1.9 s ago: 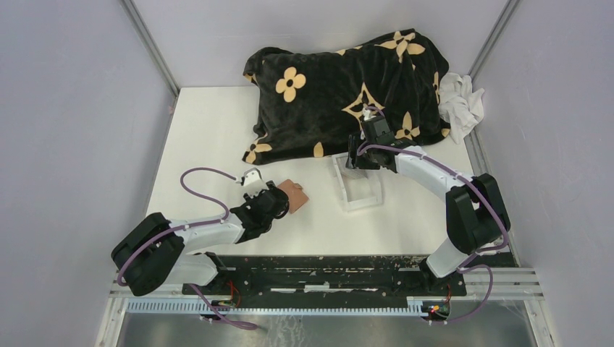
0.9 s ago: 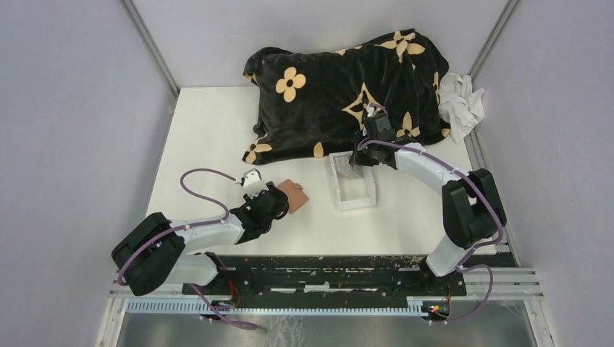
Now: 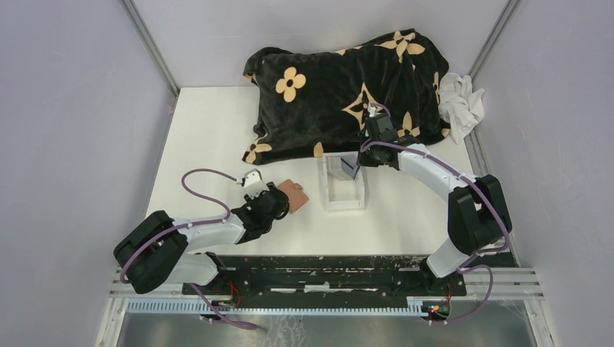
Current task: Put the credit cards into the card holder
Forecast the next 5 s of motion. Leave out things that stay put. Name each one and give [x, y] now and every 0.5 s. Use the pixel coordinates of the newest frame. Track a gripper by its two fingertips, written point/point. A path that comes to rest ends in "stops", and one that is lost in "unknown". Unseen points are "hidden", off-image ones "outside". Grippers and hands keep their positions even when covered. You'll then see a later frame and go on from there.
grey credit card with black stripe: [348, 168] [351, 165] [349, 167] [340, 184] [330, 201] [320, 219] [319, 223] [310, 214] [299, 202] [288, 190] [286, 190]
clear plastic tray: [343, 181] [345, 181] [346, 181] [346, 181] [346, 181] [346, 181] [346, 181] [347, 181] [348, 182] [348, 182] [356, 179]
robot's left gripper: [269, 203]/[281, 197] [269, 201]/[282, 196] [280, 190]/[297, 187] [298, 201]/[311, 205] [308, 205]/[318, 214] [312, 209]/[321, 217] [317, 216]/[317, 216] [315, 210]/[315, 210] [296, 190]/[296, 190] [283, 186]/[283, 186] [282, 186]/[282, 186]
robot's right gripper: [358, 163]/[358, 163] [366, 155]/[366, 155] [353, 160]/[353, 160] [342, 199]/[342, 199] [334, 208]/[334, 208] [326, 211]/[326, 211] [324, 213]/[324, 213] [322, 204]/[329, 201] [320, 186]/[325, 185] [316, 180]/[319, 179] [333, 178]/[335, 177]

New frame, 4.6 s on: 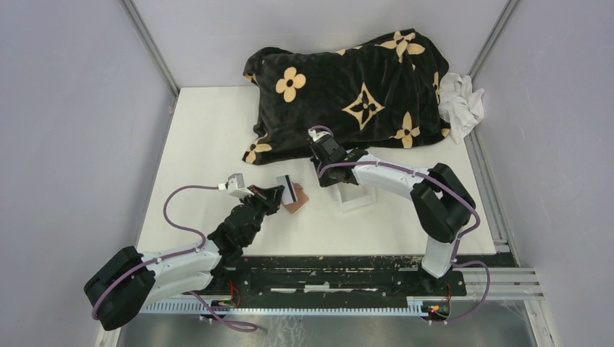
grey credit card with black stripe: [287, 189] [285, 190] [284, 191] [284, 190] [286, 187] [288, 186] [289, 185] [292, 184] [296, 185] [302, 187] [309, 188]
clear plastic tray: [352, 182] [357, 178] [363, 173] stops
robot's left gripper: [282, 185]/[282, 185] [282, 187]/[282, 187] [279, 188]/[279, 188] [278, 187]/[278, 187] [279, 184]/[279, 184] [281, 184]/[281, 184] [282, 182]/[282, 182] [273, 193]/[274, 190] [270, 208]/[271, 207] [273, 207]/[273, 206] [276, 205]/[277, 204]
robot's right gripper: [322, 181]/[324, 180] [335, 176]/[336, 175] [328, 173]/[336, 169] [305, 184]/[314, 181] [294, 185]/[301, 184] [288, 183]/[292, 183] [288, 182]/[288, 182] [293, 184]/[293, 184] [295, 184]/[295, 184] [303, 190]/[303, 190] [306, 184]/[306, 184]

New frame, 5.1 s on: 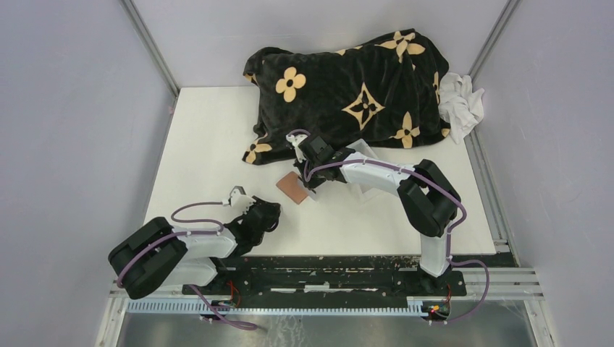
grey credit card with black stripe: [309, 188] [309, 183] [310, 178] [312, 176] [313, 174] [312, 174] [310, 174] stops
robot's left gripper: [277, 205]/[278, 204] [282, 194]/[283, 193] [290, 183]/[291, 182] [290, 182]/[290, 181] [287, 179]/[287, 179] [285, 178]/[286, 177] [281, 180]/[282, 179] [275, 187]/[276, 186] stops
robot's right gripper: [306, 184]/[306, 184] [306, 179]/[306, 179] [305, 175]/[305, 175] [313, 169]/[313, 169] [312, 169]/[312, 169] [310, 170]/[310, 170] [308, 172]/[308, 172] stops

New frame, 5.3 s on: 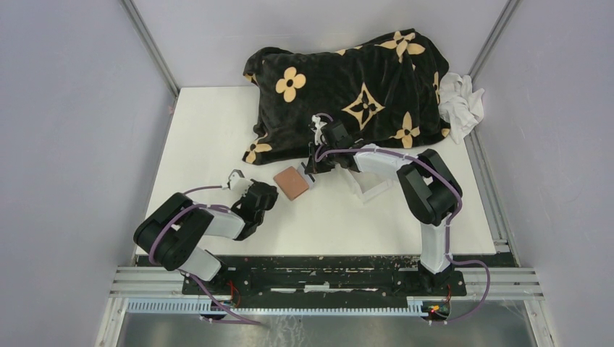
robot's right gripper: [306, 171]/[306, 171] [305, 171]/[305, 171] [305, 170]/[305, 170] [305, 172]/[305, 172] [305, 172]/[305, 172] [304, 172]/[304, 172] [304, 172]/[304, 172] [303, 173]/[303, 173] [303, 172]/[303, 172] [299, 174]/[299, 174] [293, 177]/[293, 177]

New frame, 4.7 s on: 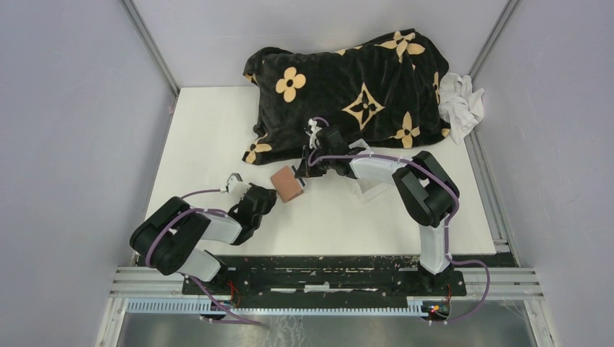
grey credit card with black stripe: [296, 177] [293, 179] [280, 183] [277, 187] [273, 191] [271, 193] [271, 195] [271, 194] [275, 188] [278, 184] [280, 179]
brown card holder with blue sleeves: [287, 184] [284, 185] [282, 188] [275, 191] [268, 193] [264, 195] [264, 196] [269, 195] [272, 191] [274, 189] [274, 186]
robot's left gripper: [274, 191]/[274, 191] [272, 192]/[272, 192] [274, 193]/[274, 193] [265, 204]/[265, 204] [257, 212]/[257, 212] [258, 204]/[258, 204] [259, 207]/[259, 207] [260, 206]/[260, 206] [262, 201]/[262, 201] stops
robot's right gripper: [296, 176]/[296, 176] [290, 177]/[290, 177] [277, 181]/[277, 181] [270, 190]/[270, 190] [270, 197]/[270, 197] [268, 195]/[268, 195] [267, 194]/[267, 194] [266, 191]/[266, 191] [270, 181]/[270, 181] [275, 180]/[275, 180] [278, 175]/[278, 175]

